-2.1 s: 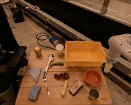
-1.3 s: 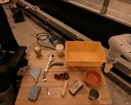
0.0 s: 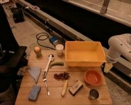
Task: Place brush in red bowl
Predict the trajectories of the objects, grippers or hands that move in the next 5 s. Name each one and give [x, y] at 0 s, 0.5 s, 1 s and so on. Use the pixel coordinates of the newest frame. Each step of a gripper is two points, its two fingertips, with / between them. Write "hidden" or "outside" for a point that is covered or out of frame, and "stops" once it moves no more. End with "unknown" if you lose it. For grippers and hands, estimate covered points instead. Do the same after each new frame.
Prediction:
robot's right gripper: [107, 73]/[108, 62] [103, 69]/[101, 56] [93, 69]/[89, 56] [93, 68]/[87, 56] [82, 62]/[74, 53] [77, 61]/[69, 52] [76, 61]/[67, 53] [65, 57]/[55, 51] [61, 57]/[52, 51] [58, 56]/[47, 51] [52, 56]/[41, 53]

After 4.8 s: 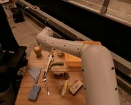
white dish brush: [49, 64] [49, 64] [49, 64] [49, 64] [48, 64] [46, 64] [45, 63] [46, 58] [53, 54] [61, 59] [67, 65]
robot's right gripper: [54, 55]/[43, 51] [51, 56]/[41, 53] [52, 59]/[41, 56] [52, 62]/[42, 58] [52, 64]/[42, 60] [48, 64]/[45, 62] [47, 63]/[47, 63] [48, 57]/[47, 56] [55, 52]/[54, 52] [64, 57]/[64, 57] [69, 64]/[69, 64]

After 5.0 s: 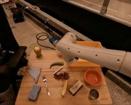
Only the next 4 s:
white dish brush: [67, 65] [67, 65] [79, 66] [88, 69] [90, 69] [89, 72] [88, 73] [88, 75] [89, 75]
robot's right gripper: [69, 64]/[69, 64] [70, 64]/[69, 64] [80, 66]/[79, 65] [92, 70]/[92, 69] [92, 70]/[92, 69] [92, 73]/[92, 72] [90, 75]/[90, 74] [90, 80]/[90, 73] [92, 82]/[92, 71]

